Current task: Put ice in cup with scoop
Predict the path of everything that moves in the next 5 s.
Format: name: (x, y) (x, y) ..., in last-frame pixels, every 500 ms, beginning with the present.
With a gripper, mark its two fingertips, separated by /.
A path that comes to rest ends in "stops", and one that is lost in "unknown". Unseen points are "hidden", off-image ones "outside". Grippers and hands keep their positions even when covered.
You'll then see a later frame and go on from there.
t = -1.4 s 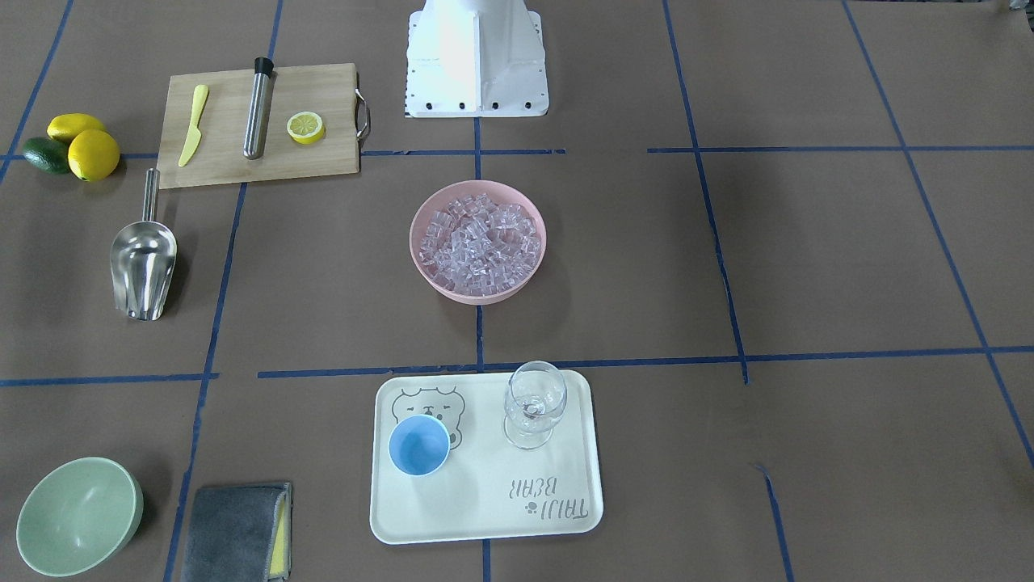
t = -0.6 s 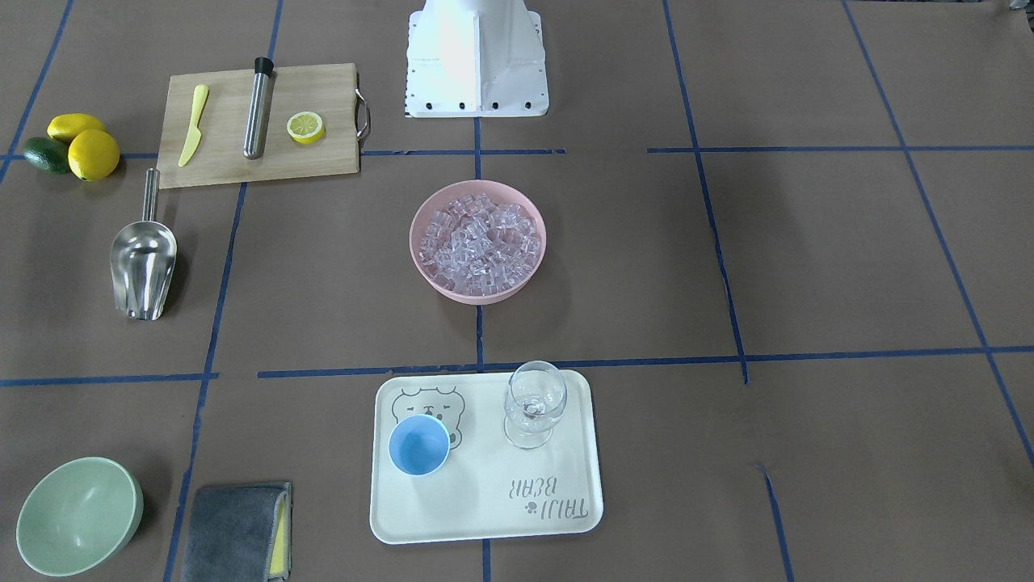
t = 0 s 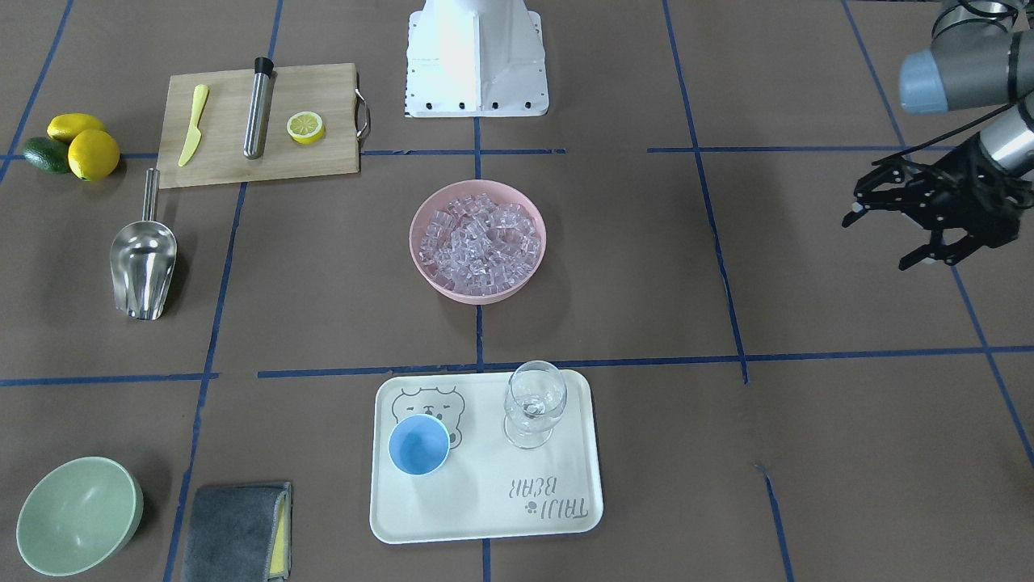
robot's left gripper: (903, 266)/(849, 228) (742, 259)/(708, 207) (655, 265)/(633, 213) (582, 259)/(568, 209) (564, 272)/(549, 223) (557, 278)/(542, 230) stops
robot's right gripper: outside (63, 278)/outside (95, 240)/(31, 250) (120, 225)/(58, 231) (125, 207)/(64, 213) (157, 198)/(97, 199) (162, 191)/(105, 191) (177, 195)/(122, 193) (182, 201)/(126, 199) (182, 202)/(132, 201) (171, 205)/(148, 204)

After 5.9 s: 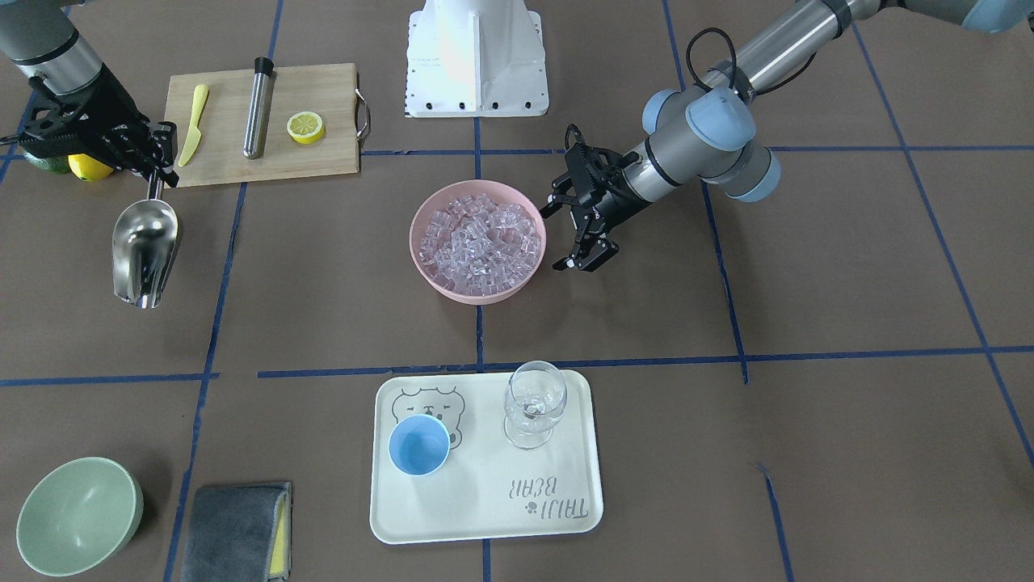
metal scoop: (145, 241) (208, 224) (298, 216) (347, 202) (380, 184) (408, 165) (407, 161) (409, 172) (410, 184) (414, 190) (418, 194)
robot's right gripper: (176, 184)/(163, 186) (218, 170)/(205, 174) (288, 165)/(275, 171) (352, 138)/(339, 144) (371, 128)/(359, 133) (357, 117)/(347, 125) (346, 117)/(337, 127) (344, 140)/(336, 150) (345, 135)/(337, 145) (355, 144)/(347, 154) (357, 150)/(350, 160)

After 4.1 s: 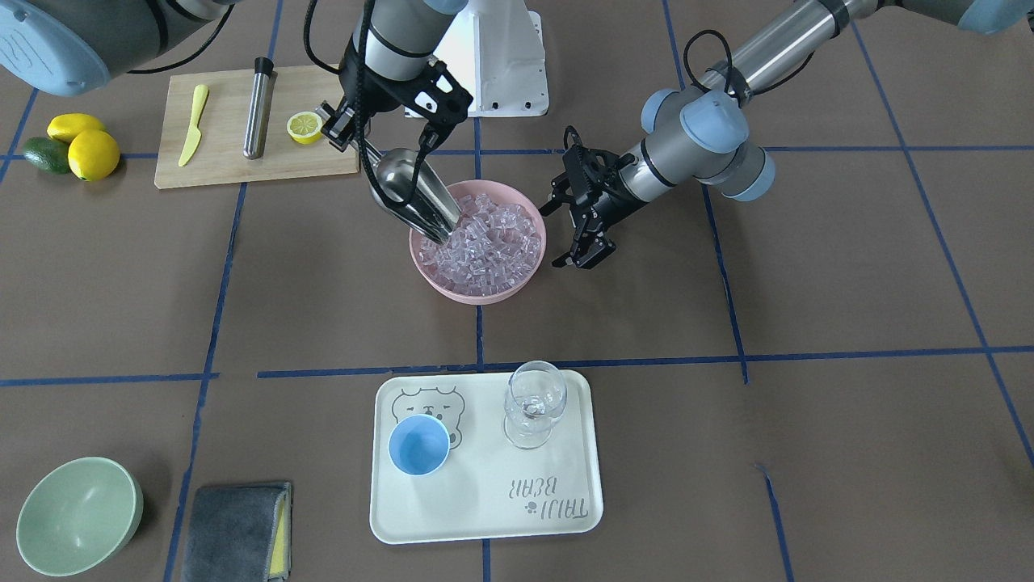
metal scoop: (410, 186) (414, 190) (418, 195) (425, 200) (441, 206) (444, 211) (442, 215) (437, 218) (431, 220) (425, 223) (434, 220)
pink bowl of ice: (478, 243) (478, 243) (478, 243) (478, 243) (478, 243) (476, 242) (473, 241) (468, 240) stops
robot's right gripper: (346, 136)/(338, 146) (355, 146)/(347, 156) (359, 151)/(351, 161) (369, 156)/(363, 166) (386, 164)/(380, 175) (388, 179)/(383, 189) (379, 190)/(374, 200) (373, 195)/(367, 205) stops

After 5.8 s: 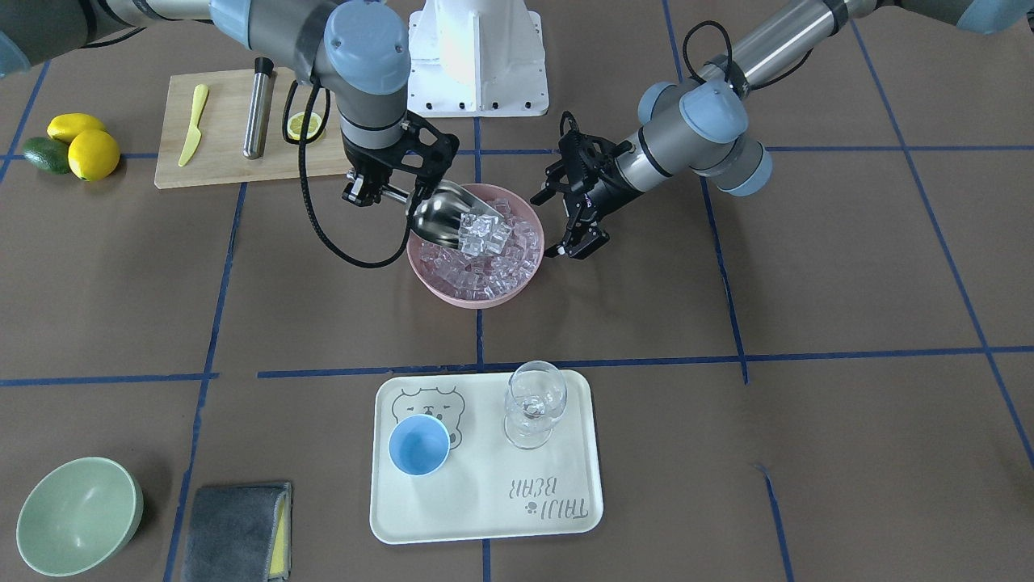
metal scoop: (449, 215) (441, 196) (410, 220) (376, 250) (358, 289) (369, 340) (377, 357) (386, 374) (385, 376) (379, 374) (374, 375)
clump of clear ice cubes: (483, 234) (477, 220) (438, 253) (394, 292) (370, 336) (383, 381) (391, 393) (400, 405) (398, 405) stops
robot's left gripper: (545, 260)/(531, 211) (545, 260)/(532, 211) (549, 263)/(535, 215) (564, 265)/(548, 216) stops
robot's right gripper: (382, 188)/(375, 199) (379, 169)/(372, 179) (374, 173)/(363, 181) (356, 193)/(342, 199) (348, 222)/(332, 226) (353, 266)/(338, 270) (347, 284)/(332, 290) (348, 288)/(334, 295) (345, 285)/(330, 293) (335, 272)/(320, 280) (328, 274)/(313, 282)

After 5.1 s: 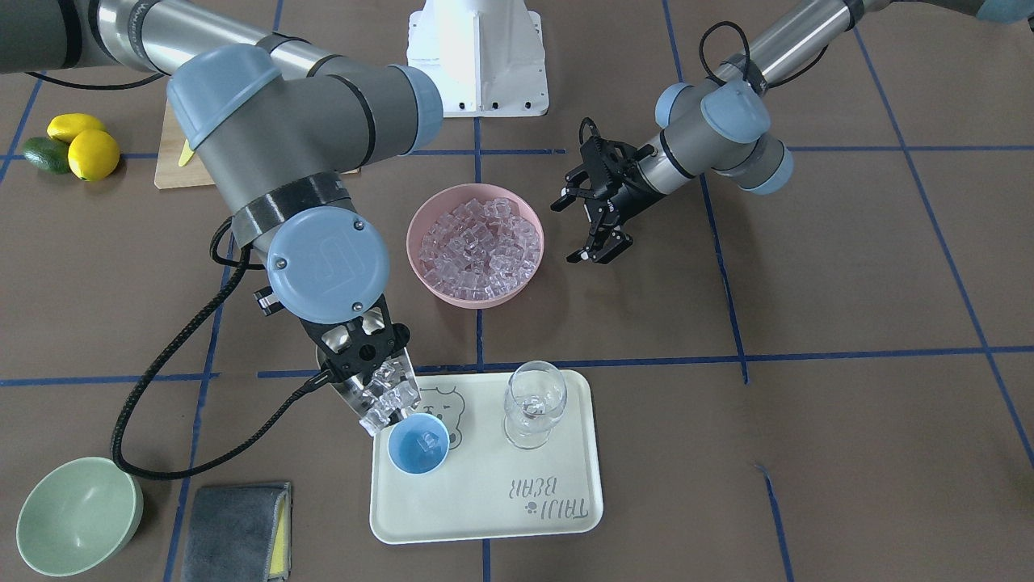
metal scoop: (373, 375) (371, 371) (369, 368) (367, 364) (293, 341) (232, 318) (193, 296) (154, 274) (159, 276) stops
clump of clear ice cubes: (391, 403) (402, 417) (413, 432) (424, 446) stops
robot's left gripper: (568, 265)/(552, 217) (568, 264)/(552, 216) (568, 264)/(552, 216) (568, 264)/(552, 216) (579, 268)/(560, 221) (596, 282)/(573, 233) (606, 290)/(581, 241) stops
robot's right gripper: (326, 273)/(311, 281) (319, 266)/(303, 274) (314, 267)/(298, 275) (313, 265)/(298, 273) (279, 253)/(263, 260) (225, 237)/(208, 239) (187, 213)/(171, 213) (180, 212)/(165, 212) (186, 218)/(172, 218) stops

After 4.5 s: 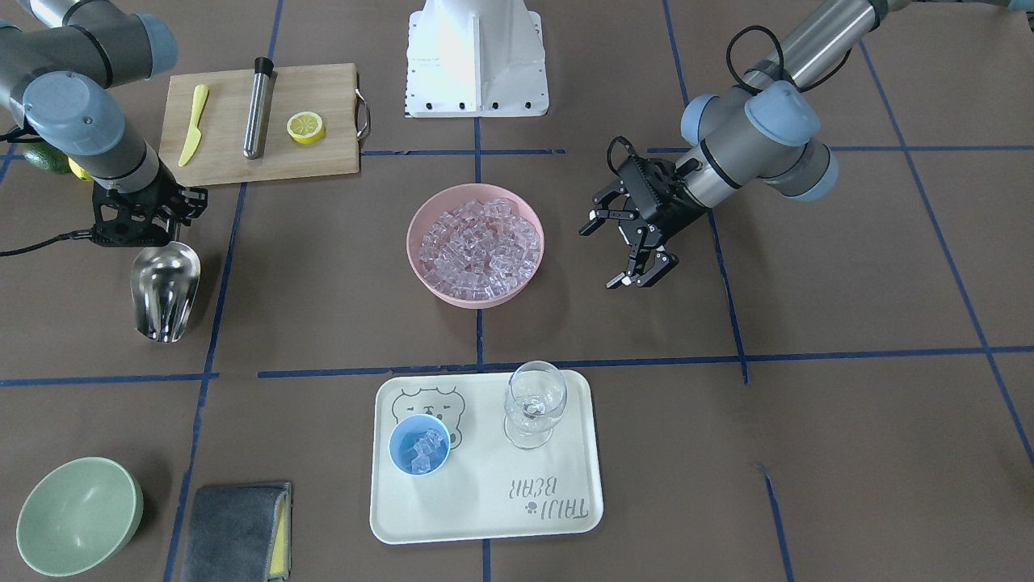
robot's left gripper: (609, 291)/(583, 242) (609, 291)/(583, 242) (608, 291)/(582, 242) (608, 291)/(582, 242) (632, 296)/(603, 248) (781, 296)/(736, 255) (975, 293)/(910, 263) outside/(1015, 228) outside/(1032, 197) outside outside
robot's right gripper: (188, 221)/(174, 221) (189, 219)/(175, 219) (191, 220)/(178, 219) (208, 219)/(167, 217) (216, 209)/(157, 208) (172, 225)/(110, 221) (102, 257)/(34, 249) (34, 293)/outside (4, 301)/outside (1, 306)/outside (2, 325)/outside

